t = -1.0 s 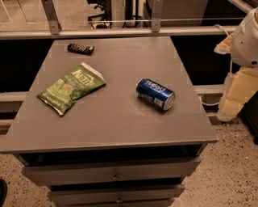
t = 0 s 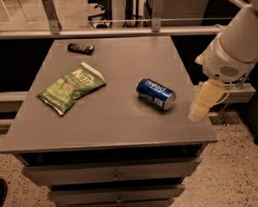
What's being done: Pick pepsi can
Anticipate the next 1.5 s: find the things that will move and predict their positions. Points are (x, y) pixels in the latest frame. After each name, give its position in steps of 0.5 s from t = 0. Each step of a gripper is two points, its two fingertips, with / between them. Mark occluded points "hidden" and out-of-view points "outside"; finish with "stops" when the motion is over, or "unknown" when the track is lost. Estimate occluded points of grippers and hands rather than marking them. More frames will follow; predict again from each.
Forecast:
robot gripper: (194, 119)/(197, 62) (172, 113)/(184, 70) (157, 109)/(172, 73) (152, 104)/(163, 80)

